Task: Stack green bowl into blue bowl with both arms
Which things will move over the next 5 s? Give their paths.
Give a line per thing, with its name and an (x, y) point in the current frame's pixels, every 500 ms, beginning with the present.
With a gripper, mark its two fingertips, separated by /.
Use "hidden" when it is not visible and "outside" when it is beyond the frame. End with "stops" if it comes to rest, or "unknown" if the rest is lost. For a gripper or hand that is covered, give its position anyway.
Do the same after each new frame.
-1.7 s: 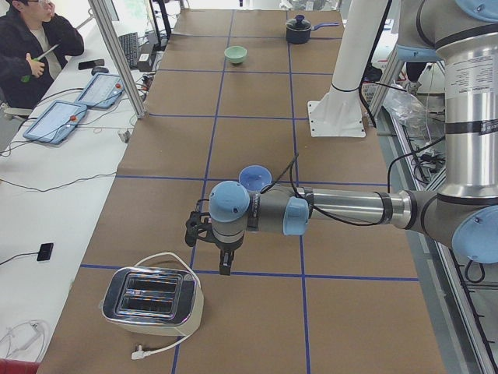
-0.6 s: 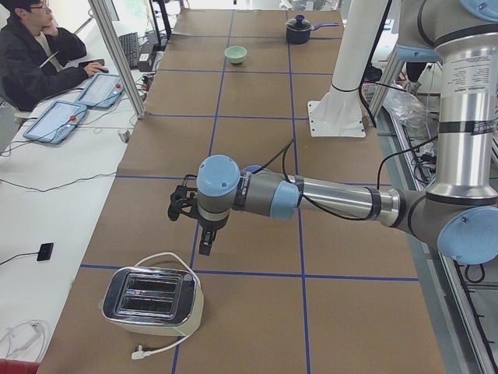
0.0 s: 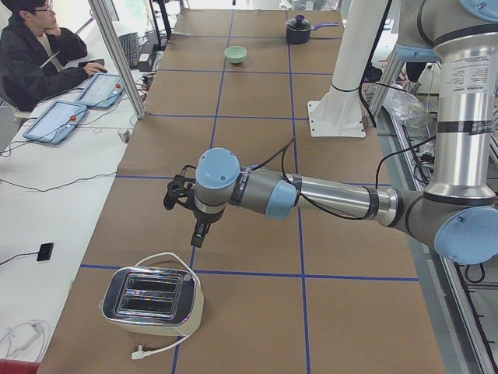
blue bowl: (255, 178) (255, 178) (255, 178) (255, 178) (255, 178) (254, 178) (251, 167) (240, 130) (241, 113) (244, 110) (245, 111)
robot's left gripper: (197, 235)/(208, 209) (209, 213)/(217, 189) (226, 207)/(233, 187) (243, 199)/(249, 181) (249, 195)/(253, 185) (248, 194)/(252, 185) (244, 176)/(245, 176) (238, 141)/(238, 140) (240, 119)/(240, 119) stops
robot's right gripper: (233, 8)/(232, 1) (231, 21)/(228, 14) (231, 24)/(229, 18) stops

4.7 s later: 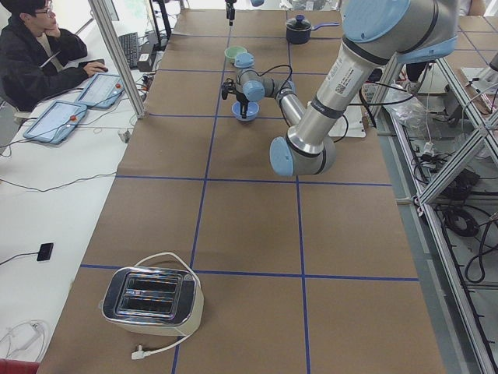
green bowl: (236, 55) (236, 55) (236, 55) (236, 55) (236, 55) (236, 55) (237, 55) (232, 56) (226, 64) (233, 79) (240, 95)
robot's left gripper: (244, 119)/(244, 118) (236, 123)/(237, 116) (219, 132)/(221, 115) (197, 188)/(206, 169) (182, 253)/(198, 230) (181, 267)/(198, 243) (182, 268)/(199, 243) (186, 271)/(202, 246) (197, 281)/(212, 254) (203, 285)/(214, 257) (204, 285)/(215, 258)
robot's right gripper: (231, 26)/(229, 19) (231, 26)/(229, 19) (231, 27)/(229, 20) (232, 31)/(229, 24) (234, 43)/(230, 37) (236, 55)/(233, 48) (236, 50)/(236, 49) (230, 45)/(230, 45) (225, 61)/(225, 61) (237, 80)/(237, 80) (246, 93)/(246, 92)

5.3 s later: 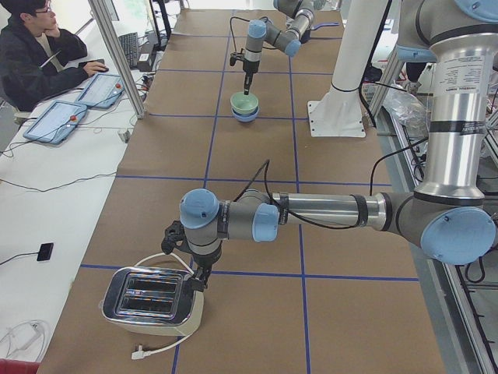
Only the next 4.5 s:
robot's left gripper: (204, 286)/(215, 258) (204, 286)/(215, 258) (204, 286)/(215, 258) (204, 286)/(215, 258) (204, 286)/(215, 258) (207, 288)/(217, 260) (210, 290)/(219, 261) (214, 285)/(222, 256) (219, 272)/(225, 243) (217, 269)/(224, 240)
robot's right gripper: (246, 95)/(246, 94) (247, 97)/(247, 96) (246, 99)/(246, 99) (246, 100)/(246, 99) (247, 100)/(247, 97) (236, 87)/(238, 79) (217, 50)/(216, 42) (229, 21)/(227, 13) (236, 14)/(235, 8) (236, 14)/(235, 7)

